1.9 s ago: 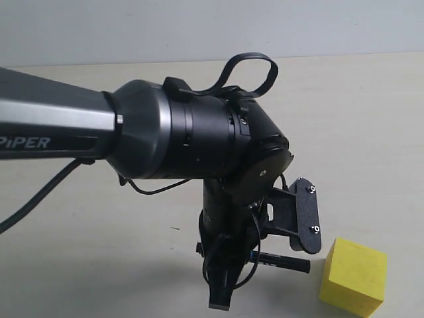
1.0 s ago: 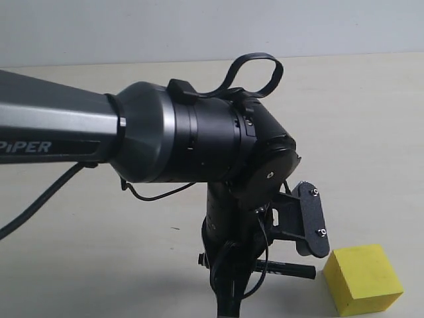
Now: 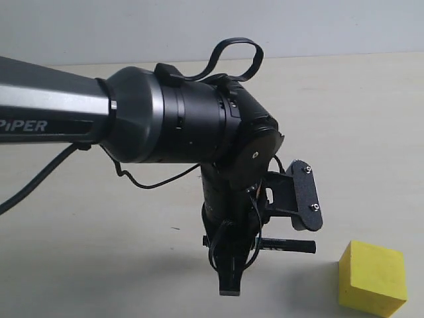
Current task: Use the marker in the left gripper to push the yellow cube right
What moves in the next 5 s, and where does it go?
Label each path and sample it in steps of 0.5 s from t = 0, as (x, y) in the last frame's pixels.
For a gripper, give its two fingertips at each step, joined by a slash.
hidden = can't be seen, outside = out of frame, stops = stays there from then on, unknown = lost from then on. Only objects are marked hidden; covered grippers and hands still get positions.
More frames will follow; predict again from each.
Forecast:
yellow cube: (372, 278) (372, 278) (372, 278) (378, 281) (379, 281) stops
black and white marker: (259, 244) (260, 245) (272, 270) (291, 275) (264, 234) (232, 162) (278, 256) (302, 251) (286, 259) (299, 259) (204, 123)
black robot gripper: (233, 248)/(234, 237) (234, 250)/(235, 238) (244, 273)/(246, 261) (261, 278)/(263, 266) (238, 242)/(237, 231) (210, 181)/(204, 171) (250, 264)/(249, 252) (273, 260)/(272, 248) (258, 267)/(257, 255) (271, 268)/(270, 256) (198, 147)/(186, 142)

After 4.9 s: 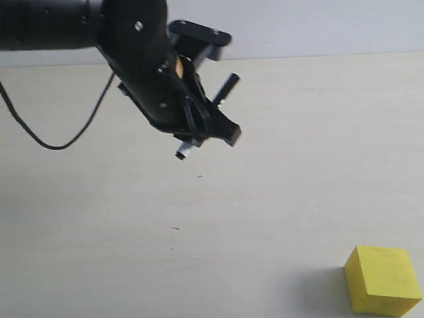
black and white marker: (207, 117) (190, 148) (187, 168) (192, 172) (194, 176) (195, 181) (197, 186) stops
black robot gripper: (199, 141)/(189, 135) (192, 172)/(177, 170) (195, 191)/(180, 192) (199, 194)/(184, 196) (202, 198)/(187, 200) (203, 202)/(188, 204) (205, 205)/(189, 207) (205, 203)/(188, 205) (205, 201)/(187, 203) (204, 180)/(188, 183) (171, 156)/(156, 155)

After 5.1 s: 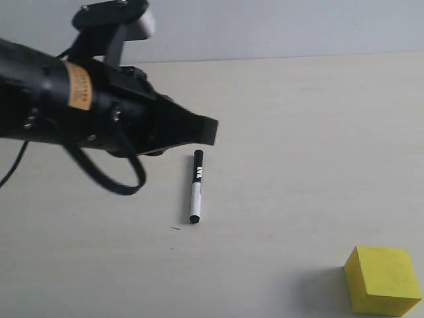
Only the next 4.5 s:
black robot gripper: (163, 152)/(147, 151) (68, 197)/(52, 196) outside outside outside outside outside outside outside outside

